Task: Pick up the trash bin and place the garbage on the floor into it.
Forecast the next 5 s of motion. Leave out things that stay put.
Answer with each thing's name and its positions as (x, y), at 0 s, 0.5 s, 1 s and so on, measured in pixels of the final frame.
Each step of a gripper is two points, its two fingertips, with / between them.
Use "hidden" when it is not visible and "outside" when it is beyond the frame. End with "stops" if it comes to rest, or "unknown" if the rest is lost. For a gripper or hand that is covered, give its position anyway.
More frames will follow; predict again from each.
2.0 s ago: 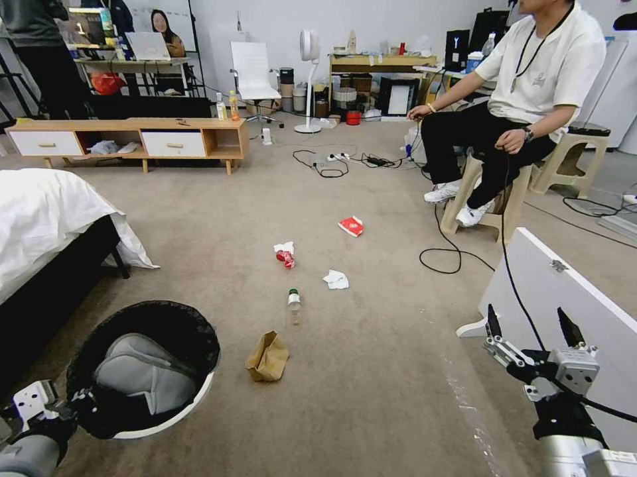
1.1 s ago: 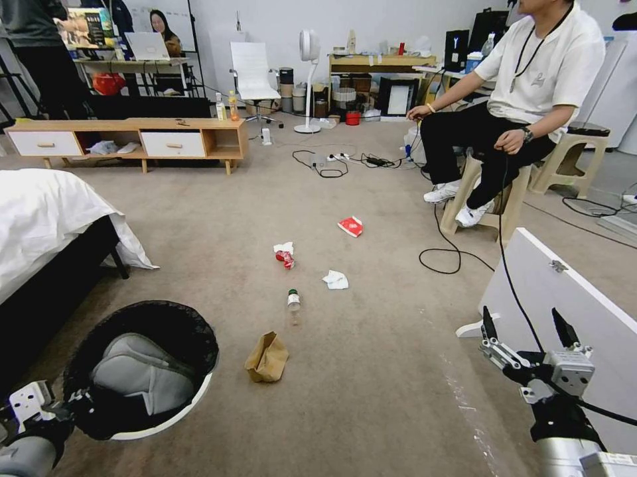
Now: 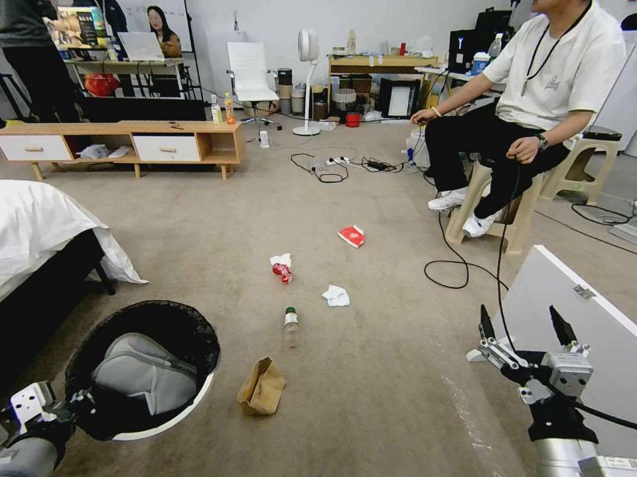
trash bin with black liner: (142, 370) (143, 369) (145, 369) (146, 370) (147, 371) (150, 372) (150, 373) (150, 374) (150, 376) (146, 387) (146, 392)
brown paper bag: (262, 389) (264, 388) (273, 387) (305, 382) (323, 382) (326, 383) (326, 400) (326, 410) stops
plastic bottle with green cap: (292, 329) (294, 328) (303, 328) (339, 327) (359, 330) (363, 331) (365, 342) (365, 350) stops
robot's left gripper: (90, 386)/(91, 386) (92, 385)/(93, 384) (93, 385)/(93, 384) (94, 386)/(94, 385) (95, 386)/(95, 386) (96, 387)/(97, 387) (99, 387)/(99, 386) (99, 387)/(99, 387) (98, 388)/(99, 388) (91, 399)/(92, 399) (92, 408)/(93, 408)
robot's right gripper: (551, 314)/(483, 311) (550, 314)/(483, 311) (548, 314)/(482, 310) (548, 314)/(481, 311) (548, 315)/(481, 311) (550, 316)/(483, 313) (551, 316)/(483, 313) (550, 316)/(483, 313) (514, 338)/(459, 329) (450, 380)/(410, 363) (404, 409)/(369, 386)

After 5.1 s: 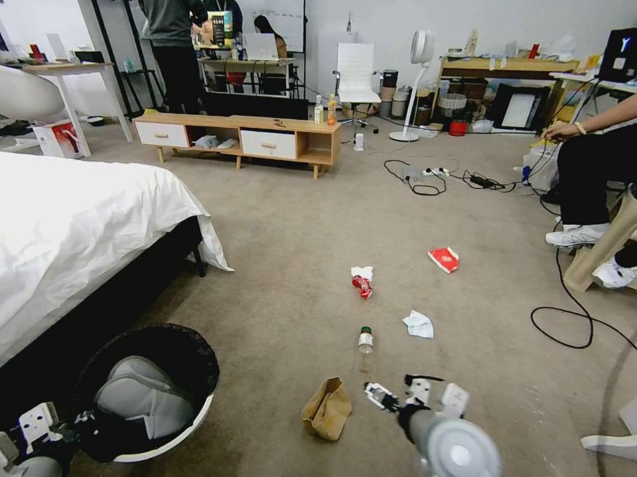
trash bin with black liner: (146, 393) (148, 392) (149, 392) (150, 392) (154, 390) (159, 389) (163, 388) (164, 387) (166, 387) (168, 387) (171, 387)
robot's left gripper: (92, 408)/(93, 408) (95, 410)/(95, 409) (96, 408)/(97, 408) (99, 408)/(100, 407) (102, 406)/(103, 406) (110, 403)/(111, 402) (113, 402)/(113, 402) (117, 401)/(117, 400) (118, 400)/(118, 400) (119, 400)/(120, 400) (123, 400)/(124, 400)
robot's right gripper: (397, 411)/(363, 387) (370, 418)/(338, 395) (355, 419)/(323, 399) (347, 420)/(315, 403) (337, 412)/(306, 396) (336, 407)/(306, 391) (331, 405)/(301, 390) (337, 408)/(307, 394) (334, 414)/(308, 402) (327, 415)/(317, 411) (324, 416)/(324, 416)

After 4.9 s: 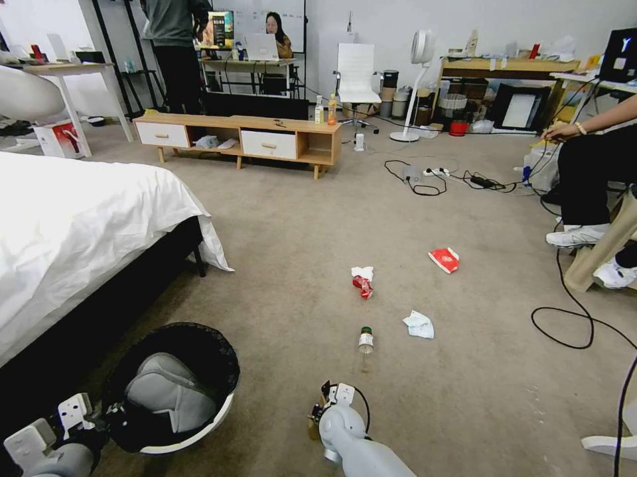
trash bin with black liner: (170, 388) (175, 387) (181, 382) (186, 376) (192, 370) stops
brown paper bag: (328, 411) (340, 413) (330, 367) (314, 310) (299, 252) (222, 293) (192, 340) (197, 359) (206, 366) (213, 372) (213, 374)
robot's left gripper: (122, 401)/(123, 400) (128, 399)/(128, 399) (131, 392)/(132, 391) (135, 381)/(136, 381) (143, 379)/(144, 379) stops
robot's right gripper: (323, 415)/(323, 415) (338, 414)/(338, 414) (356, 365)/(356, 365) (358, 301)/(358, 301) (287, 250)/(287, 250) (199, 297)/(199, 298) (179, 348)/(178, 348) (191, 365)/(190, 365) (203, 373)/(203, 373) (208, 377)/(207, 377) (217, 372)/(192, 382)

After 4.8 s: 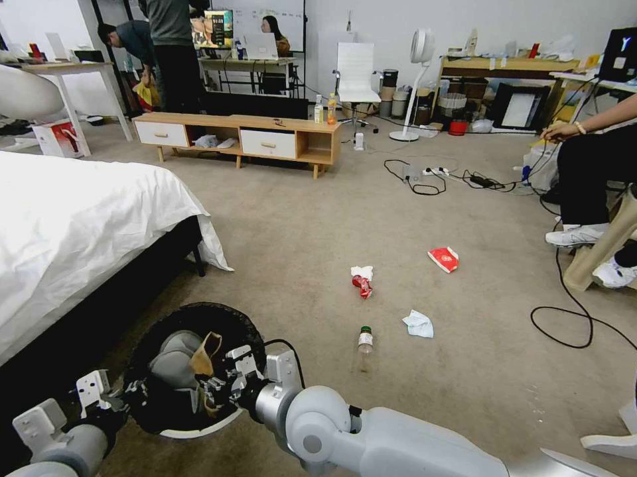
trash bin with black liner: (195, 370) (197, 370) (194, 371) (192, 373) (190, 374) (187, 376) (187, 381) stops
brown paper bag: (212, 374) (215, 376) (215, 378) (215, 380) (214, 381) (211, 383) (209, 388) stops
plastic bottle with green cap: (365, 350) (365, 350) hidden hidden (365, 350) (365, 350) (365, 350) (365, 350) (365, 350) (365, 350) (368, 363)
robot's left gripper: (146, 376)/(147, 376) (147, 376)/(147, 376) (144, 378)/(144, 378) (143, 381)/(144, 381) (142, 382)/(143, 382) (137, 384)/(138, 384) (131, 390)/(132, 390) (134, 390)/(135, 390) stops
robot's right gripper: (213, 375)/(197, 381) (227, 364)/(187, 379) (273, 317)/(231, 330) (278, 297)/(235, 306) (332, 222)/(292, 223) (488, 190)/(440, 185) (551, 233)/(487, 230) (549, 290)/(479, 288) (544, 299)/(476, 297) (541, 302)/(474, 298) (540, 304)/(473, 300)

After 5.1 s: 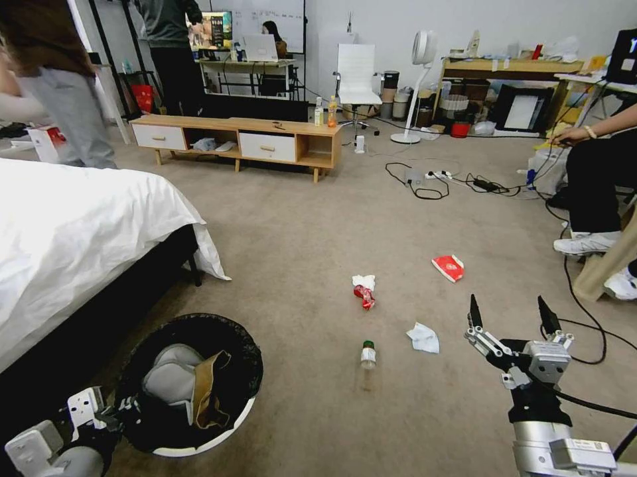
trash bin with black liner: (190, 385) (190, 386) (190, 386) (189, 388) (189, 389) (190, 389) (189, 393) (185, 397) stops
brown paper bag: (211, 390) (212, 391) (212, 391) (210, 393) (209, 394) (210, 395) (208, 400) (204, 404) stops
plastic bottle with green cap: (368, 366) (373, 402) (376, 412) stops
robot's left gripper: (137, 391)/(138, 391) (137, 393)/(138, 393) (138, 394)/(139, 393) (136, 395)/(137, 394) (135, 395)/(136, 395) (140, 394)/(140, 394) (138, 398)/(139, 398) (132, 404)/(133, 404) stops
robot's right gripper: (540, 304)/(473, 301) (538, 304)/(472, 300) (533, 300)/(469, 297) (520, 297)/(460, 294) (483, 313)/(433, 304) (443, 372)/(399, 358) (415, 401)/(373, 386) (378, 409)/(340, 396) (390, 400)/(354, 387) (385, 410)/(351, 397) (384, 413)/(350, 402)

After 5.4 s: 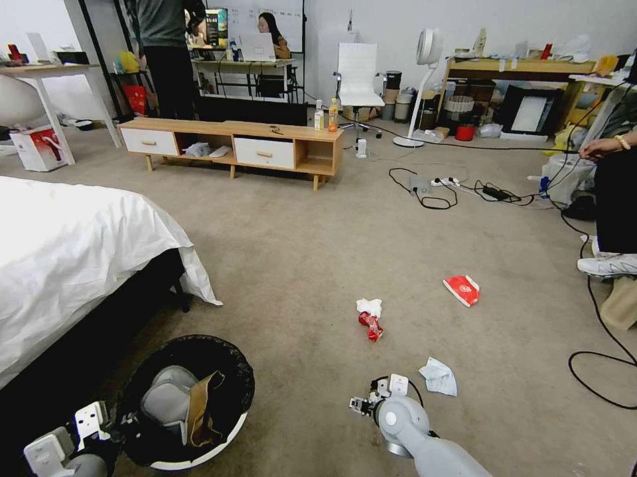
trash bin with black liner: (185, 401) (185, 403) (186, 405) (187, 405) (186, 404) (185, 397) (188, 388) (194, 385) stops
brown paper bag: (205, 408) (205, 410) (206, 412) (207, 412) (206, 411) (206, 404) (211, 393) (216, 390) stops
plastic bottle with green cap: (376, 414) (376, 414) (375, 414) (373, 413) (377, 410) (392, 358) (378, 251) (304, 208) (238, 266) (230, 308) (223, 342)
robot's left gripper: (135, 410)/(136, 409) (135, 411)/(136, 411) (136, 413)/(137, 412) (137, 414)/(137, 413) (136, 412)/(137, 411) (134, 404)/(134, 403) (135, 395)/(136, 395) (142, 389)/(143, 388) (144, 387)/(145, 386) stops
robot's right gripper: (387, 414)/(354, 403) (384, 417)/(351, 407) (387, 420)/(354, 412) (380, 423)/(364, 420) (382, 420)/(372, 419) (399, 361)/(388, 359) (387, 260)/(375, 259) (291, 217)/(277, 220) (236, 288)/(223, 294) (231, 330)/(219, 337) (224, 352)/(212, 359)

